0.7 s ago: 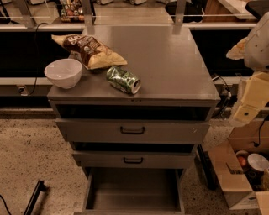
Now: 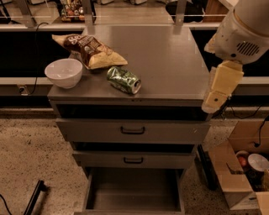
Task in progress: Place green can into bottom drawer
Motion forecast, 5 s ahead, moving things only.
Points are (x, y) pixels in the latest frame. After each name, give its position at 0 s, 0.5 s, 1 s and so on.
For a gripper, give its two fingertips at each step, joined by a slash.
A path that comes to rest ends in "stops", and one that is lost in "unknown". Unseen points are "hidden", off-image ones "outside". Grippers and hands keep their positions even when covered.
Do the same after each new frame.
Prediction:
green can: (124, 80) (124, 80) (124, 80) (124, 80) (124, 80) (124, 79) (122, 77) (129, 73) (158, 87) (190, 112) (189, 118)
robot gripper: (207, 110)/(206, 50) (187, 105)/(190, 51) (161, 101)/(167, 55) (136, 97)/(144, 60) (124, 95)/(133, 63) (119, 94)/(128, 68) (121, 89)/(126, 72) (128, 88)/(134, 68) (156, 105)/(163, 80) (187, 132)/(195, 100) (185, 136)/(194, 107)

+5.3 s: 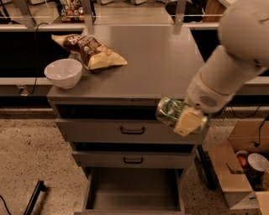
green can: (182, 116) (175, 142) (184, 175) (180, 175) (172, 178) (166, 181) (162, 182) (160, 190) (155, 196) (151, 194) (149, 191)
robot gripper: (179, 133)/(187, 106) (175, 157)/(182, 135) (182, 189)/(189, 170) (179, 189)/(185, 170) (172, 191)/(177, 172) (167, 193)/(170, 173) (162, 194)/(166, 174) (160, 202)/(163, 182) (155, 207)/(158, 188) (151, 204)/(154, 186) (148, 201)/(153, 184)

